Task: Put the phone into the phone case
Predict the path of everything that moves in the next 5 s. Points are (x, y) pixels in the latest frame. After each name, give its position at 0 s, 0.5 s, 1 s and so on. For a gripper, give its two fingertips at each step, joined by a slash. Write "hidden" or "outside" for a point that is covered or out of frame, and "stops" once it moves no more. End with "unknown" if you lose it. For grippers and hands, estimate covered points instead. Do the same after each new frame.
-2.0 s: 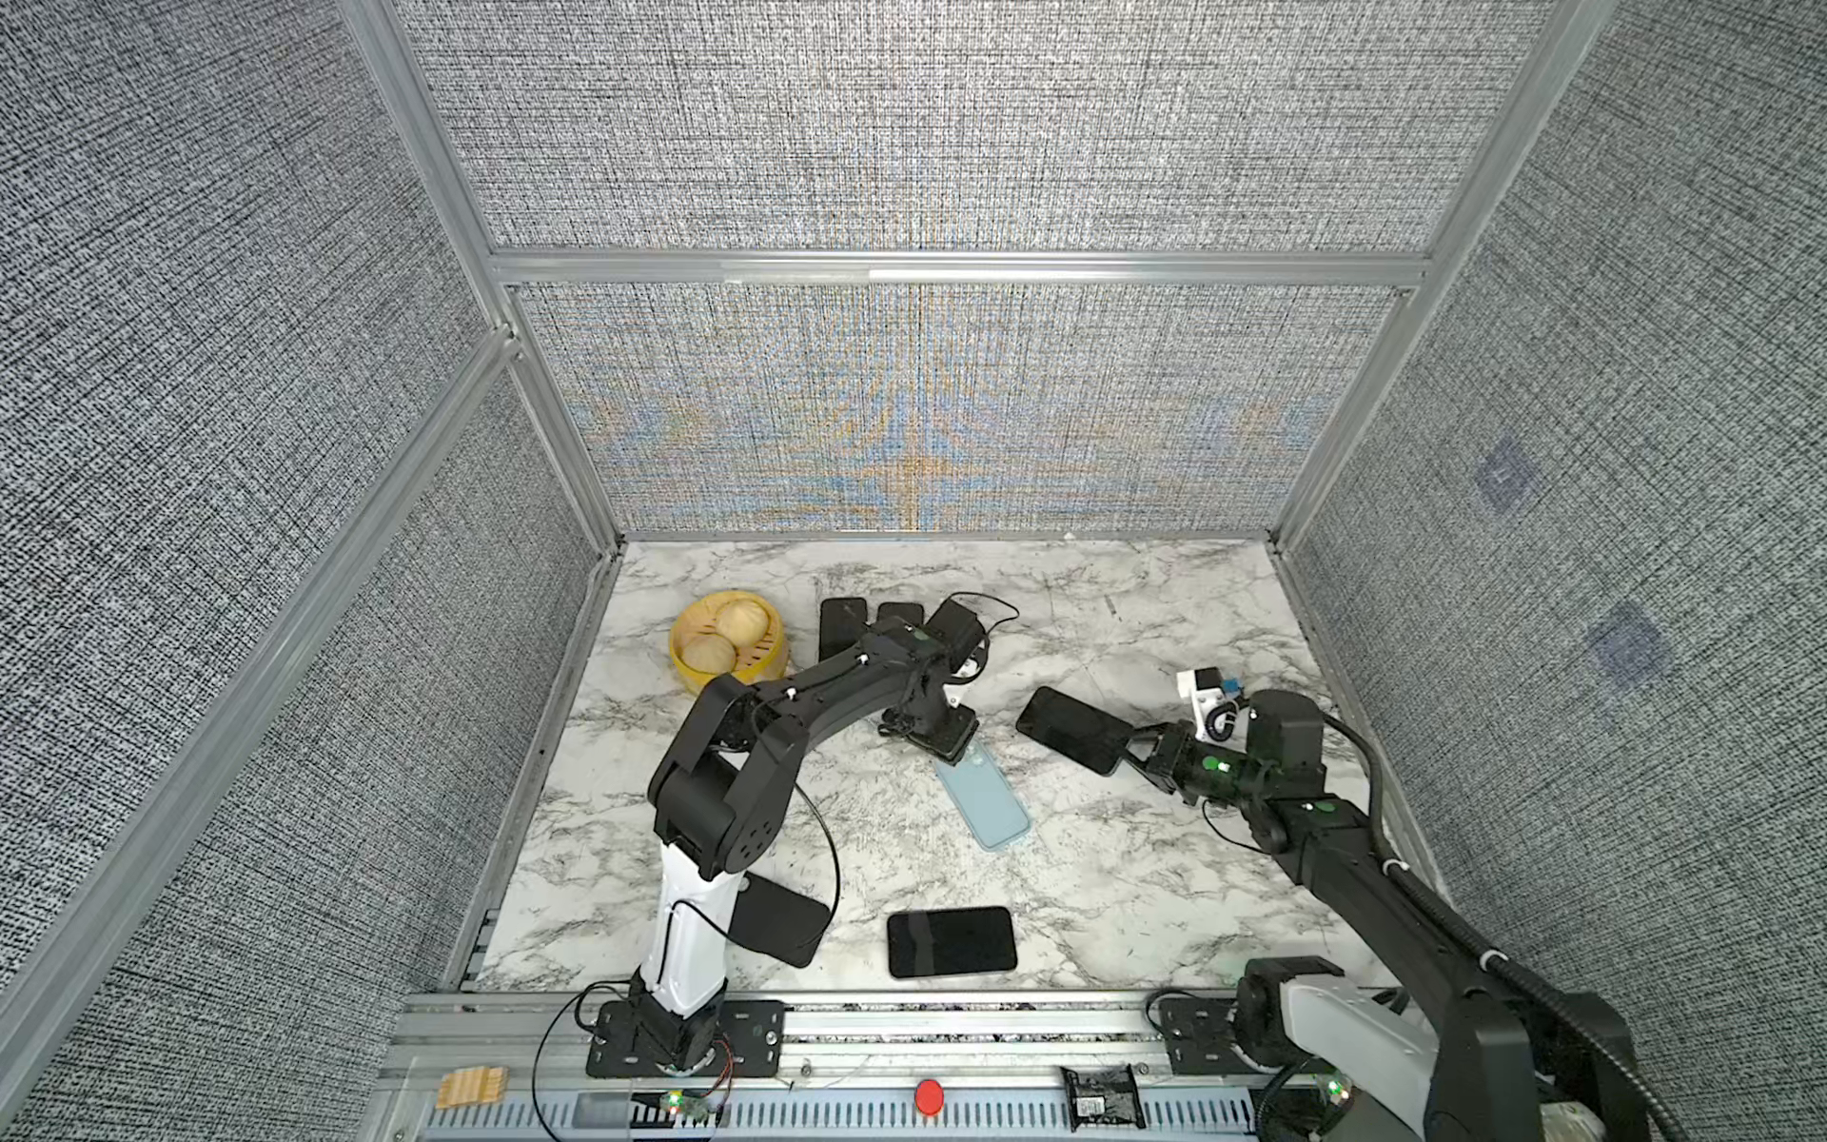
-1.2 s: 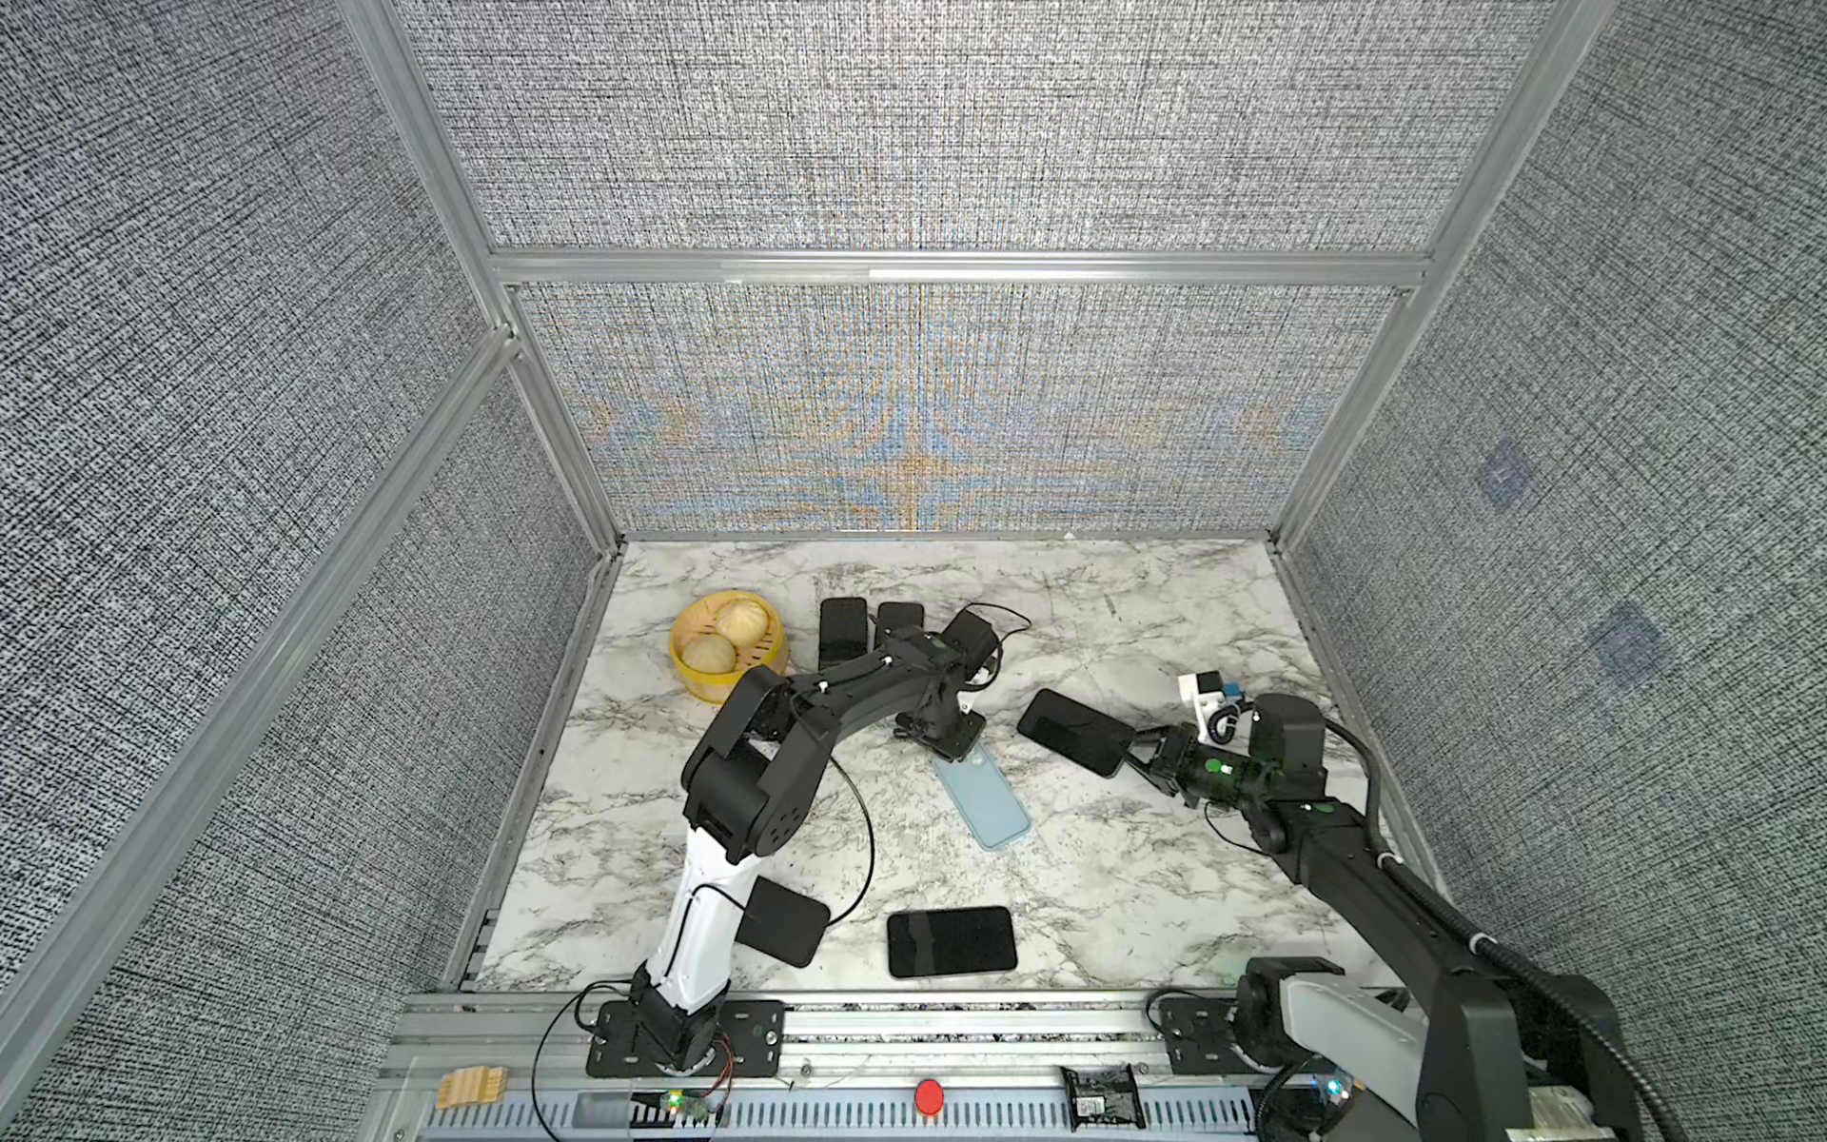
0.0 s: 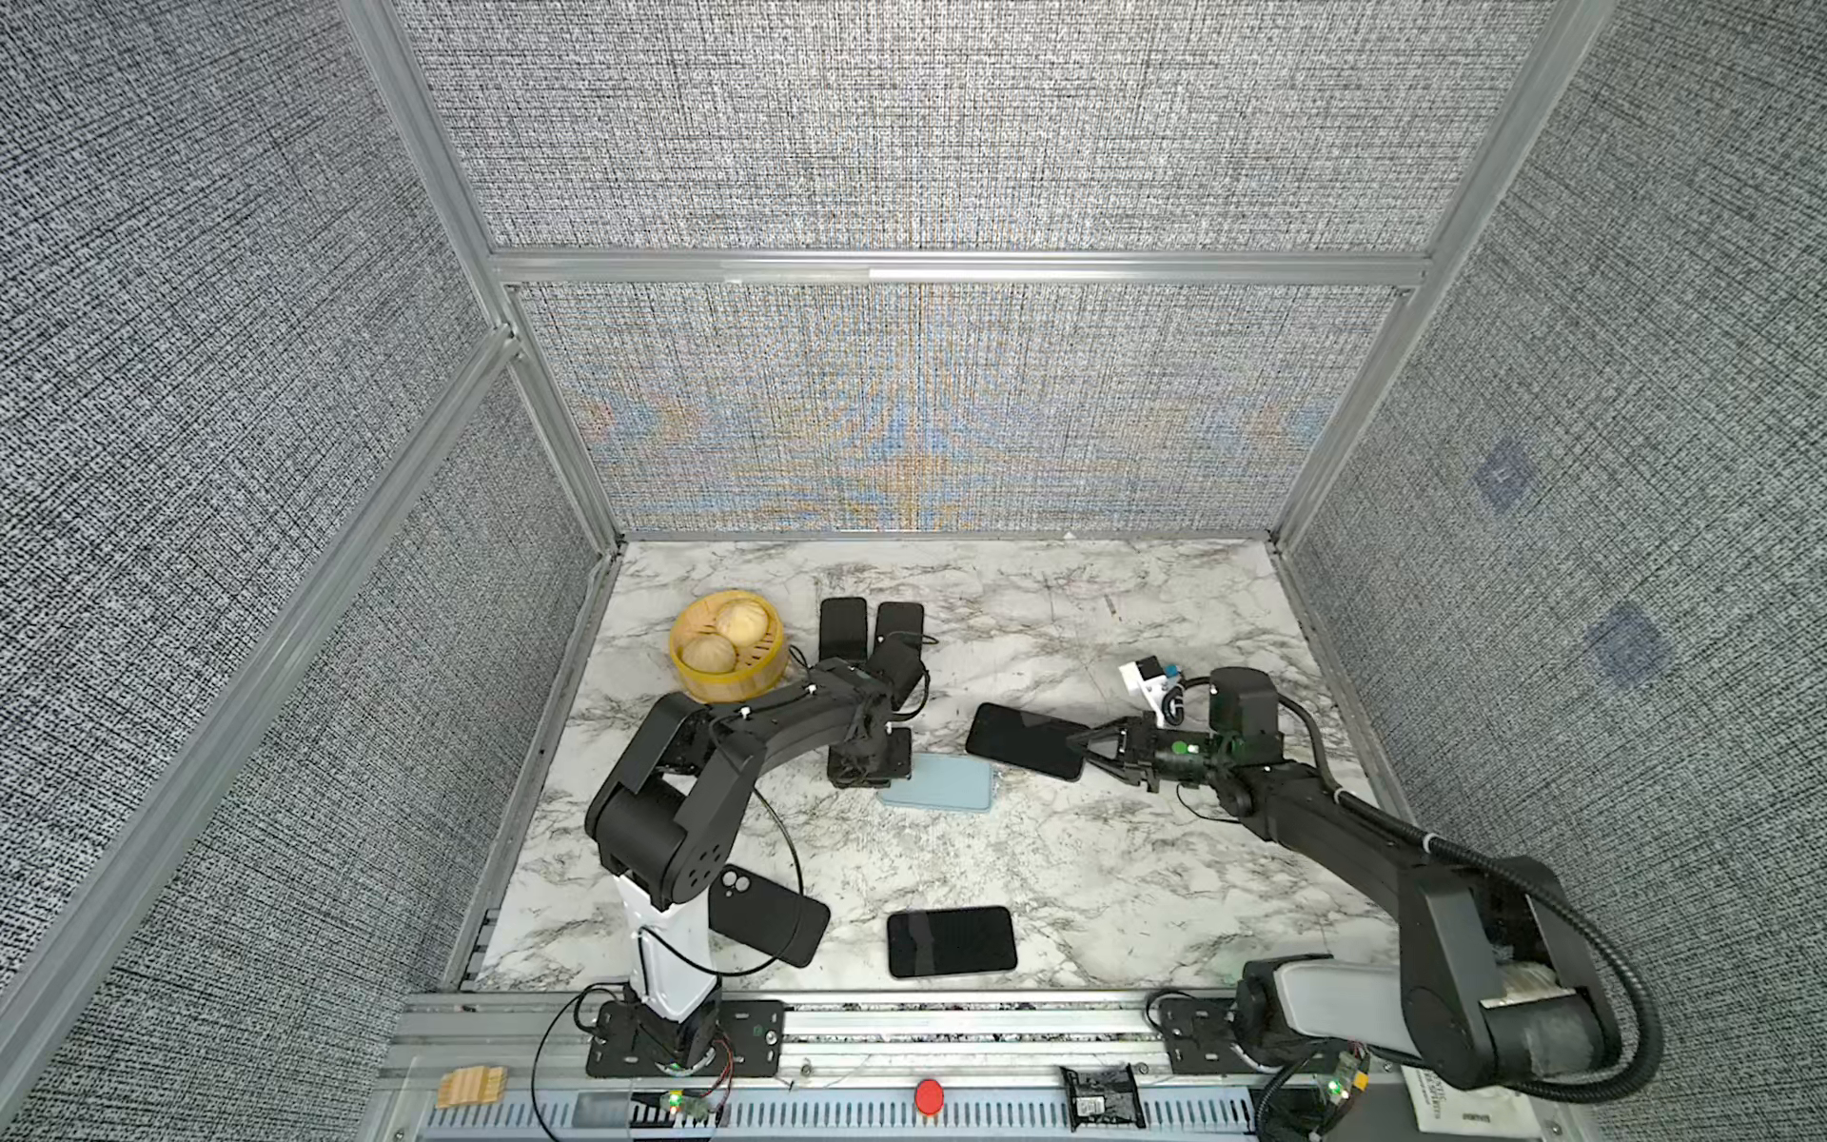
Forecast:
black phone: (1028, 739) (996, 757) (979, 759) (969, 763) (961, 768) stops
robot's right gripper: (1066, 742)/(1067, 744) (1033, 752)/(1034, 754) (1015, 751)/(1017, 753) (1001, 756)/(1002, 758) (995, 756)/(997, 758) (993, 755)/(995, 757) (990, 757)/(992, 759) (987, 762)/(989, 764) (982, 767)/(984, 769) (980, 771)/(983, 773) (976, 771)/(1005, 778)

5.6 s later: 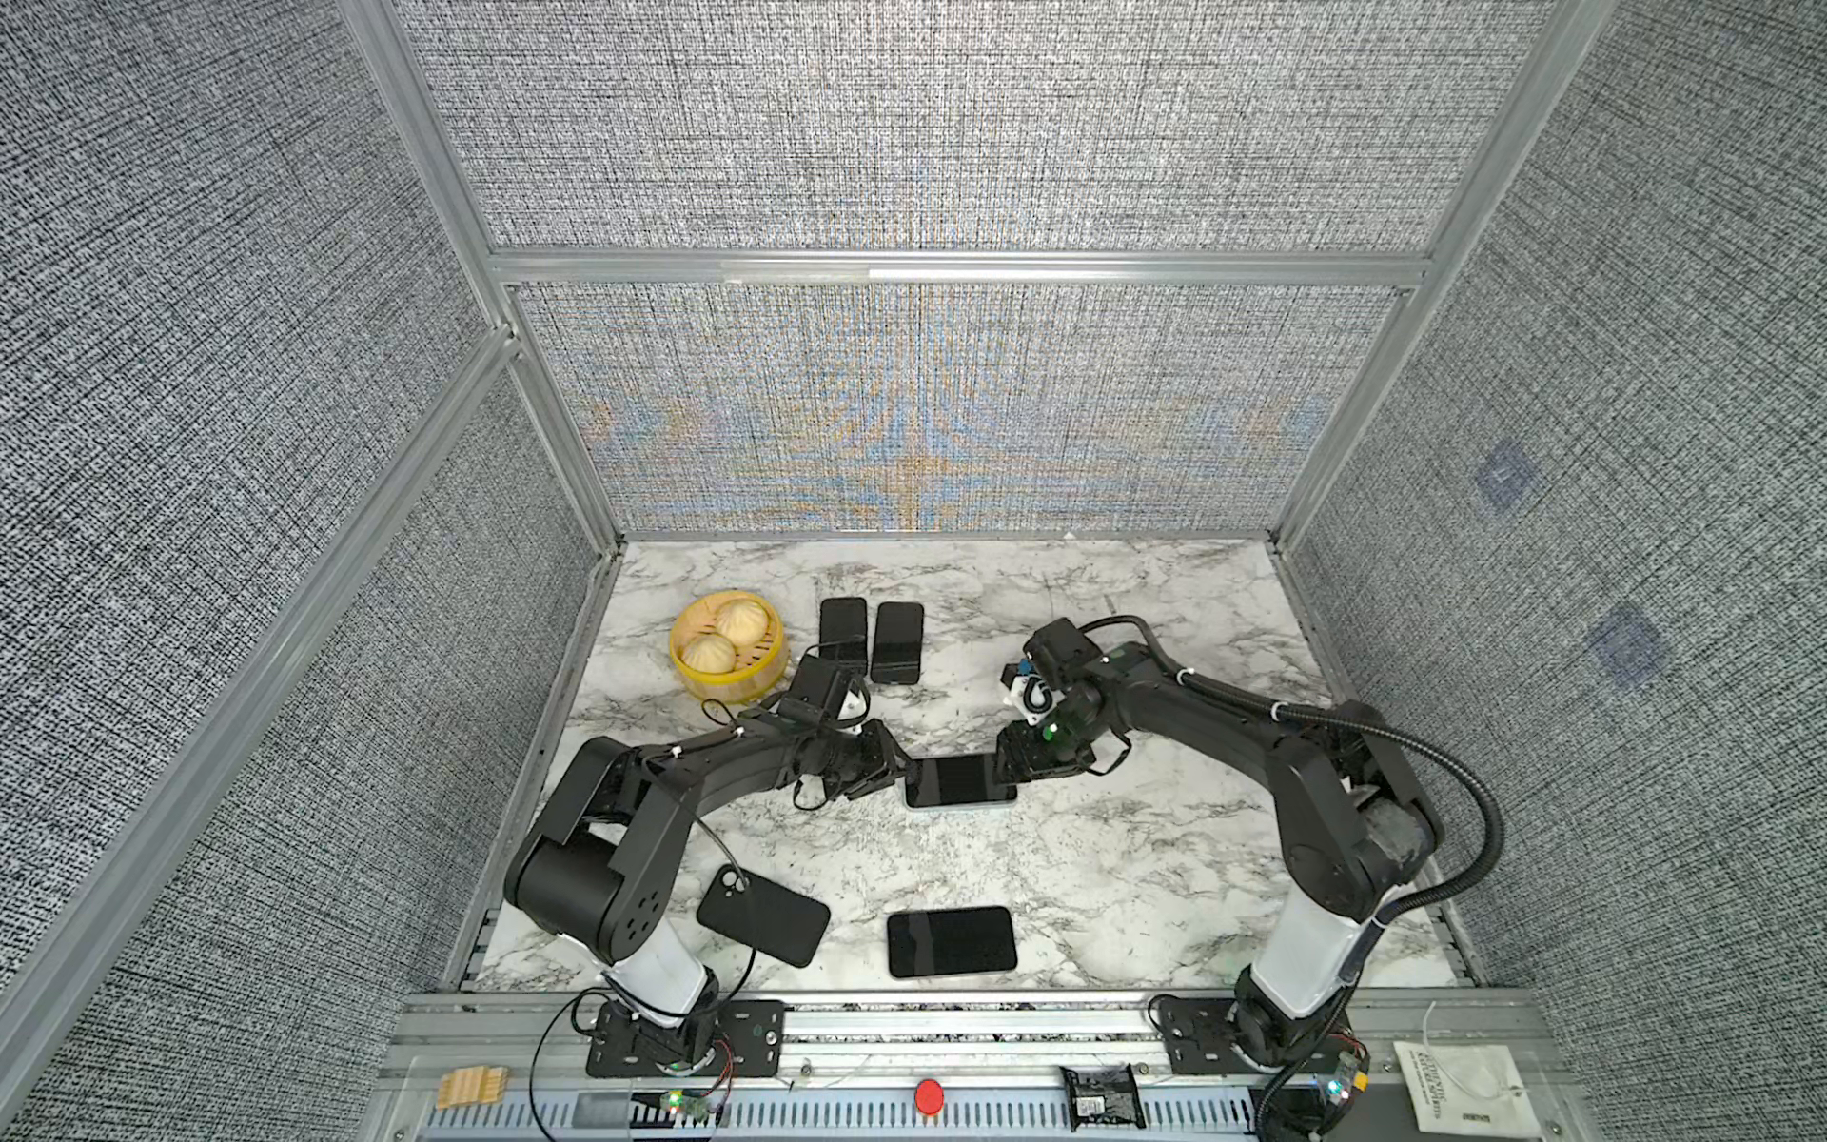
robot's right gripper: (997, 780)/(1031, 775) (1008, 791)/(1024, 789) (1009, 793)/(1017, 793) (1009, 797)/(1014, 797) (1010, 797)/(1015, 796) (995, 784)/(1021, 778) (995, 794)/(1020, 789) (975, 811)/(998, 807) (980, 783)/(996, 777) stops

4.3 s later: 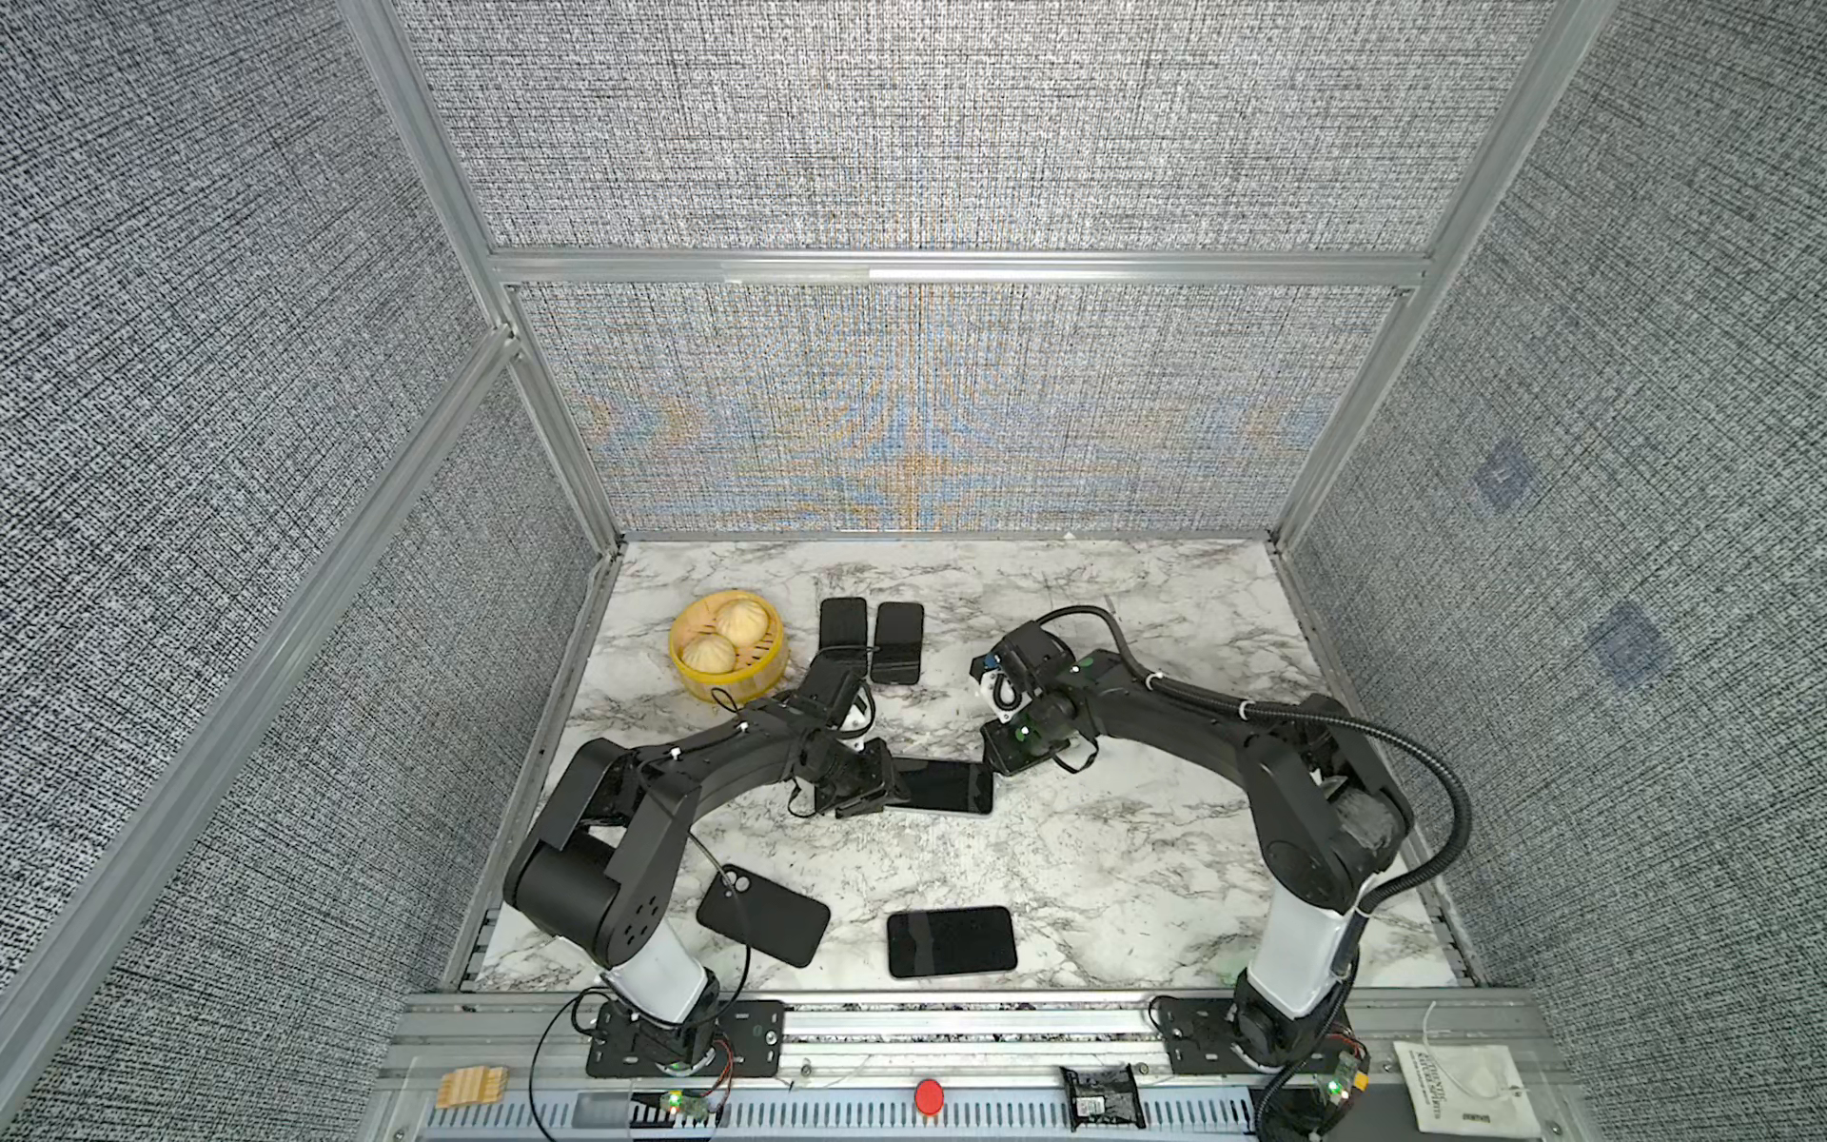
black phone: (939, 785) (939, 785) (939, 785) (925, 785) (919, 785) (919, 785) (919, 785) (919, 785) (924, 785) (941, 770) (967, 721)
light blue phone case: (939, 788) (939, 788) (939, 788) (925, 788) (919, 788) (919, 788) (919, 788) (919, 788) (924, 787) (941, 770) (967, 721)
robot's left gripper: (883, 806)/(907, 797) (887, 803)/(910, 793) (891, 800)/(913, 791) (896, 799)/(918, 790) (884, 789)/(906, 780) (829, 778)/(864, 759) (806, 789)/(839, 767) stops
robot's right gripper: (987, 765)/(1000, 759) (986, 770)/(996, 766) (988, 772)/(992, 770) (977, 776)/(978, 775) (980, 759)/(990, 755) (932, 773)/(956, 739) (909, 804)/(919, 748) (910, 813)/(918, 757) (908, 810)/(916, 755) (922, 799)/(933, 754) (952, 724)/(985, 696)

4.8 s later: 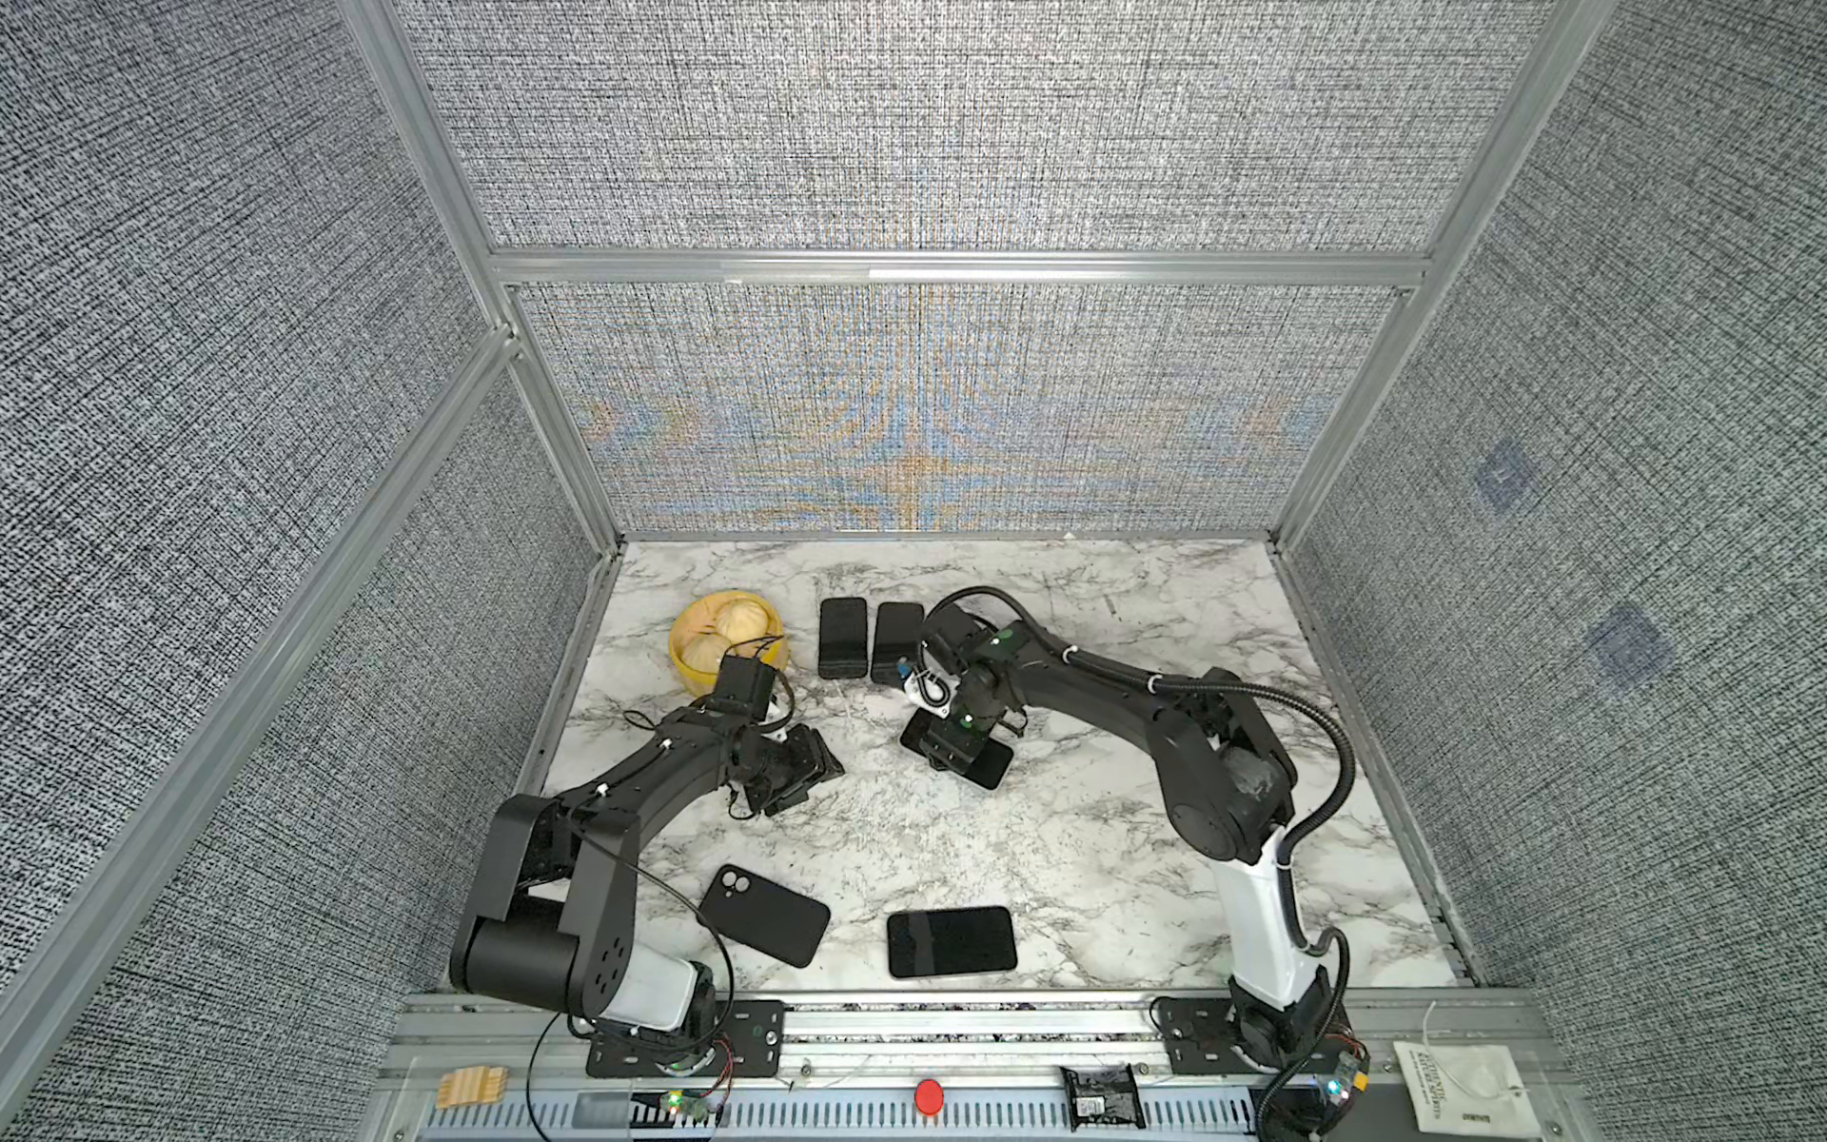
black phone: (956, 748) (982, 679) (973, 654) (973, 634) (968, 634) stops
light blue phone case: (956, 748) (982, 679) (973, 654) (973, 634) (968, 634) stops
robot's right gripper: (938, 762)/(962, 724) (956, 676)/(999, 667) (957, 642)/(1001, 646) (953, 622)/(996, 628) (946, 626)/(988, 633) (944, 624)/(985, 632) (941, 622)/(983, 631) (941, 628)/(983, 637) (929, 621)/(984, 634) (941, 607)/(998, 615) (908, 693)/(959, 677)

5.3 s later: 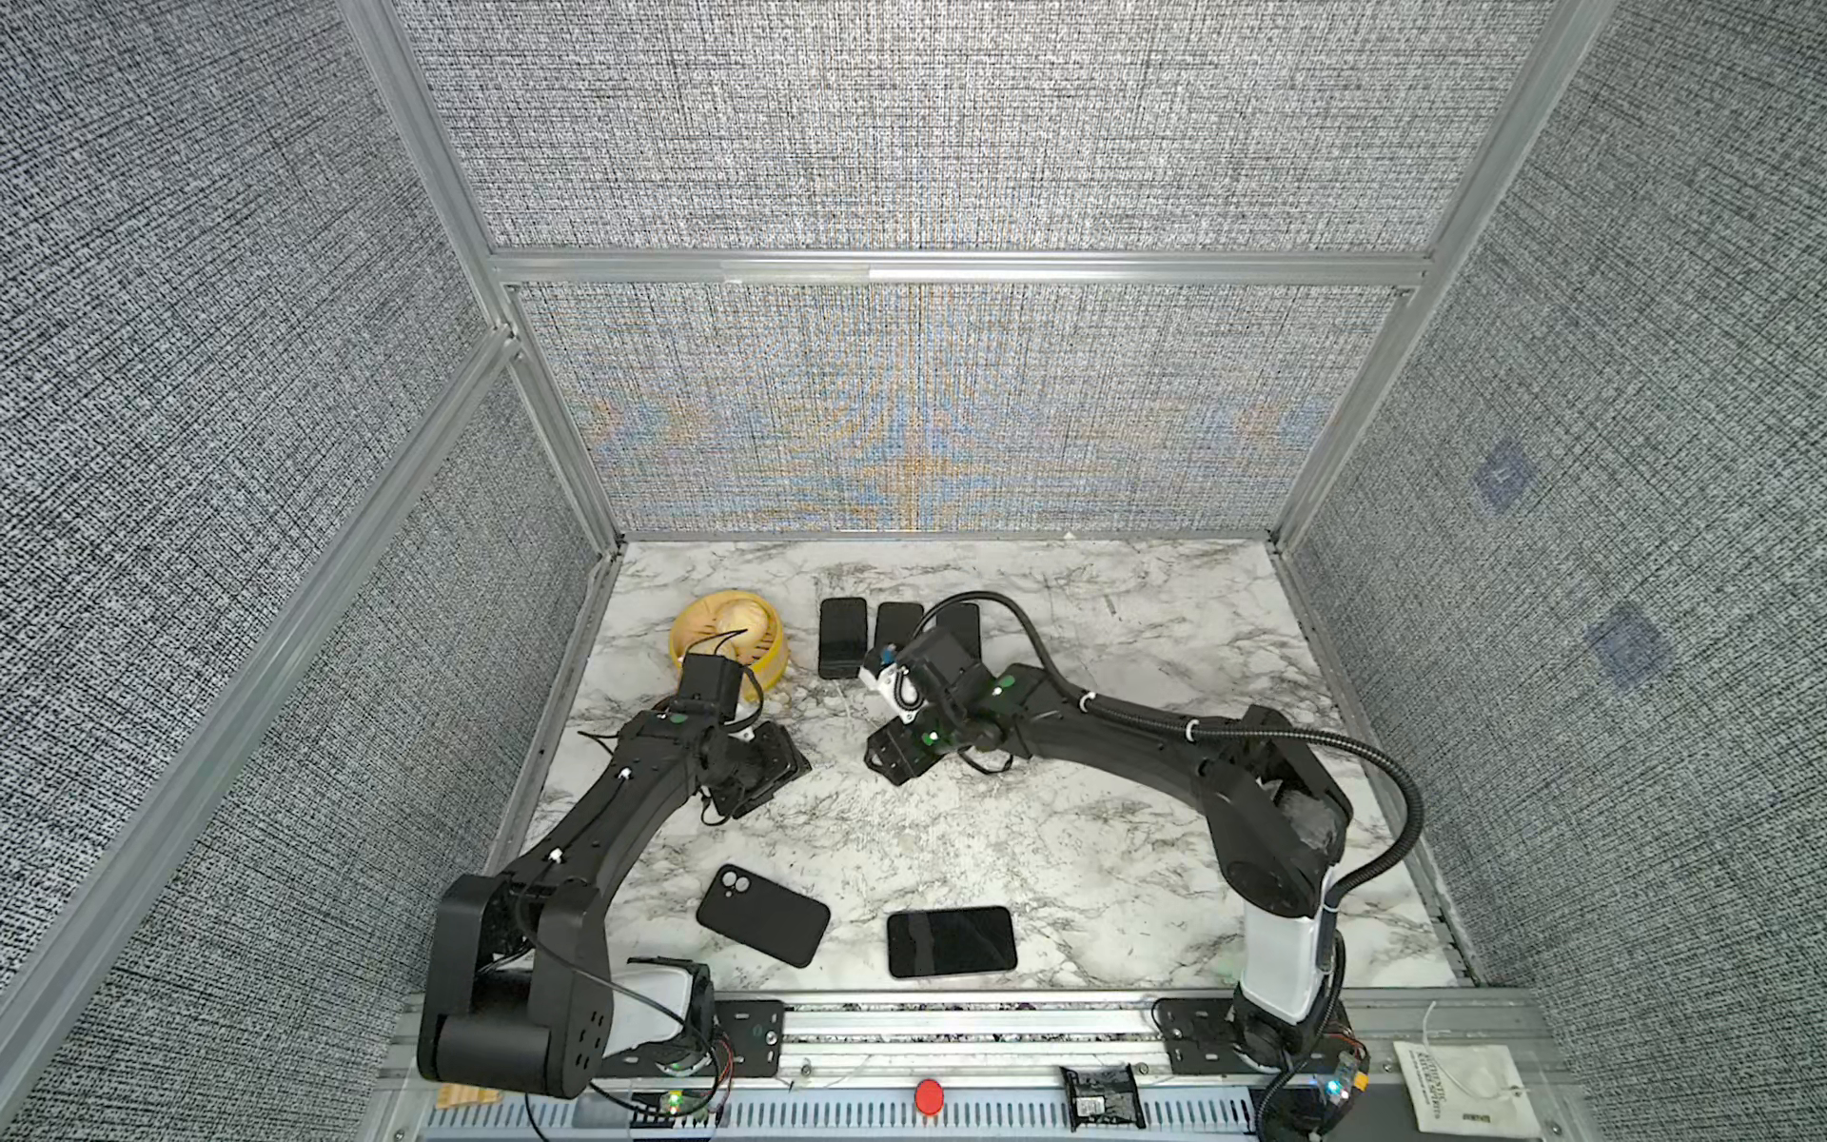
black phone case: (762, 914) (762, 914) (762, 914) (762, 914) (762, 914) (763, 911) (764, 905) (816, 847) (872, 788) (881, 781) (888, 777)
robot's left gripper: (773, 792)/(807, 767) (723, 826)/(755, 793) (722, 826)/(754, 793) (735, 825)/(765, 794) (711, 815)/(742, 783) (693, 812)/(721, 778) (695, 814)/(722, 779) (694, 813)/(722, 779) (727, 811)/(752, 779) (757, 803)/(782, 774) (805, 830)/(833, 804)
robot's right gripper: (869, 761)/(908, 731) (801, 857)/(828, 807) (807, 847)/(833, 800) (800, 840)/(826, 795) (812, 855)/(829, 821) (789, 879)/(798, 855) (787, 883)/(791, 871) (824, 836)/(825, 836) (913, 772)/(914, 772) (897, 773)/(933, 760) (950, 889)/(969, 836)

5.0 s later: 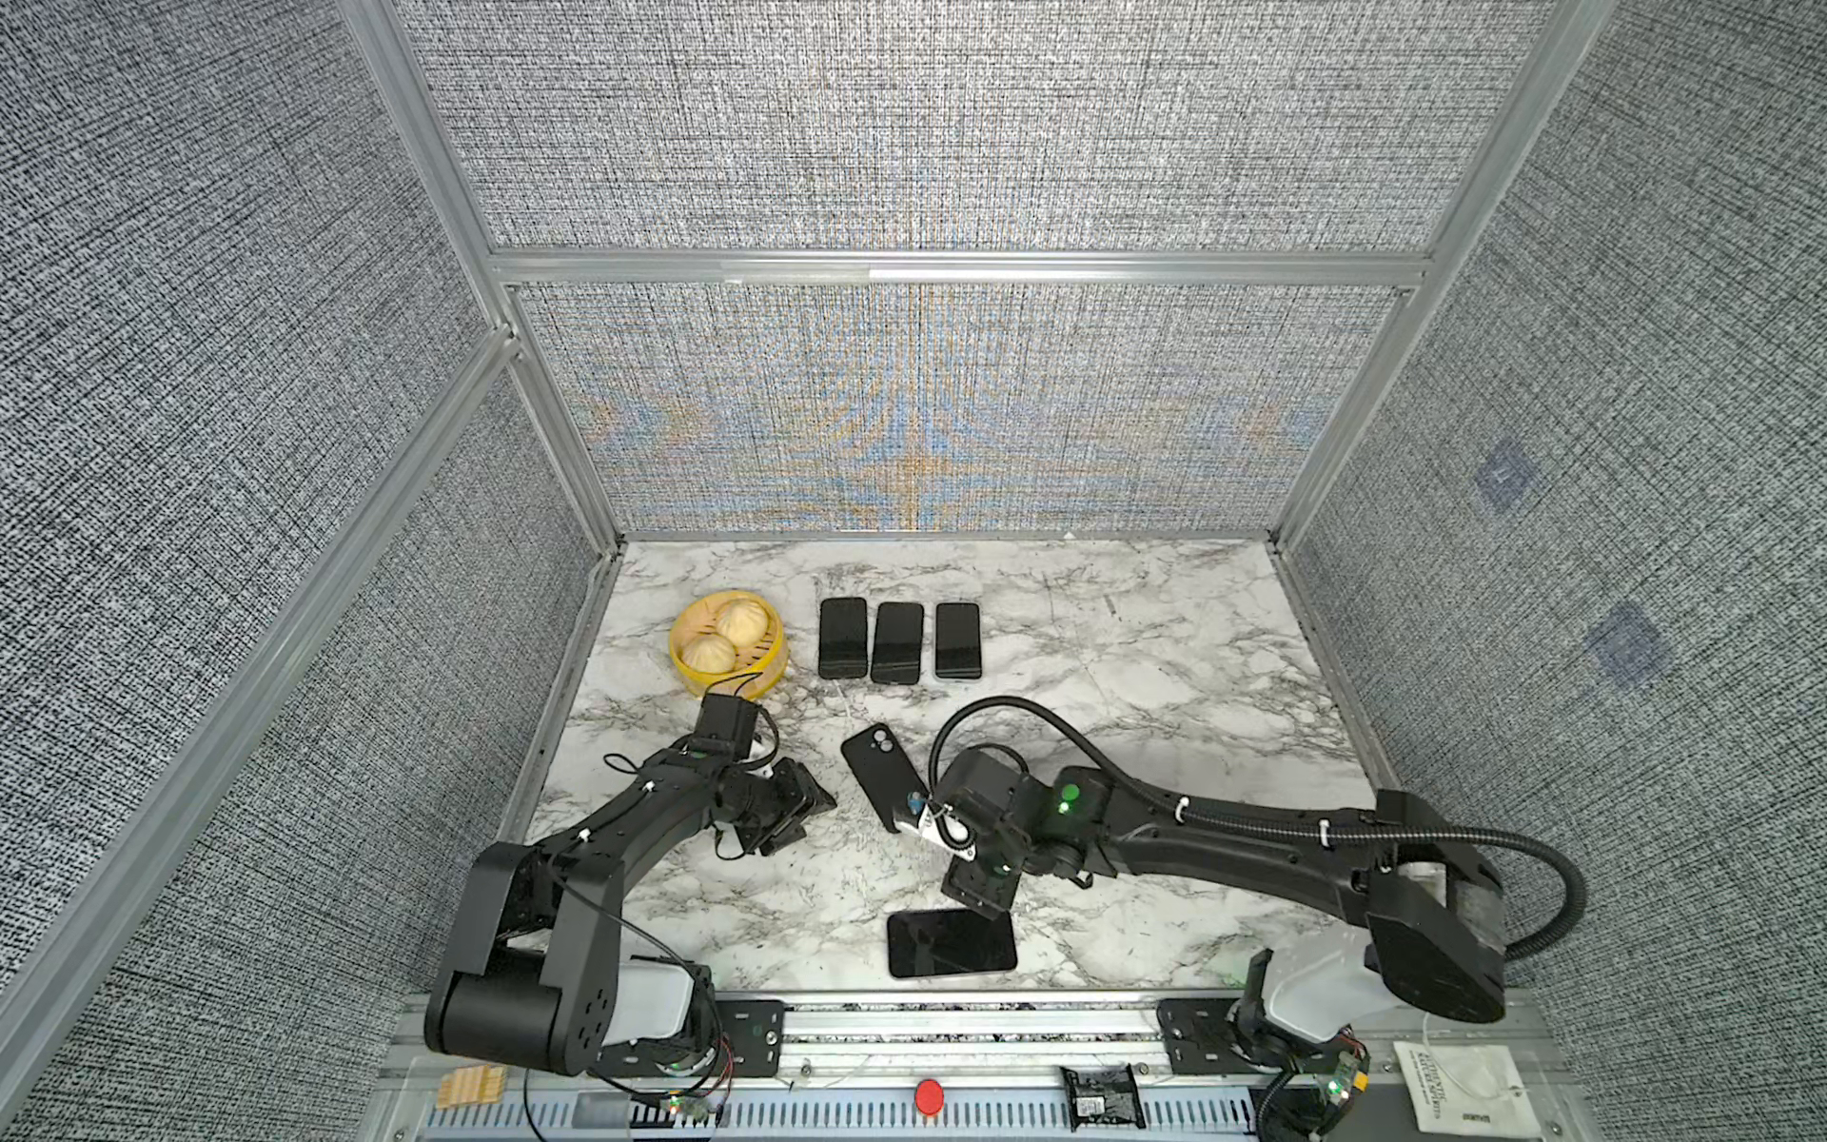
black phone: (951, 939) (951, 939) (951, 939) (959, 919) (971, 893) (972, 871) (973, 848) stops
robot's left gripper: (805, 830)/(833, 804) (809, 826)/(836, 800) (809, 828)/(836, 802) (811, 825)/(838, 799) (848, 823)/(872, 799) (905, 823)/(919, 811) (917, 820)/(927, 811) (915, 823)/(930, 810) (919, 816)/(926, 810) stops
robot's right gripper: (950, 889)/(969, 836) (959, 972)/(955, 901) (948, 971)/(947, 896) (941, 947)/(946, 884) (957, 906)/(972, 854) (951, 872)/(970, 826) (952, 861)/(971, 818) (950, 854)/(970, 811) stops

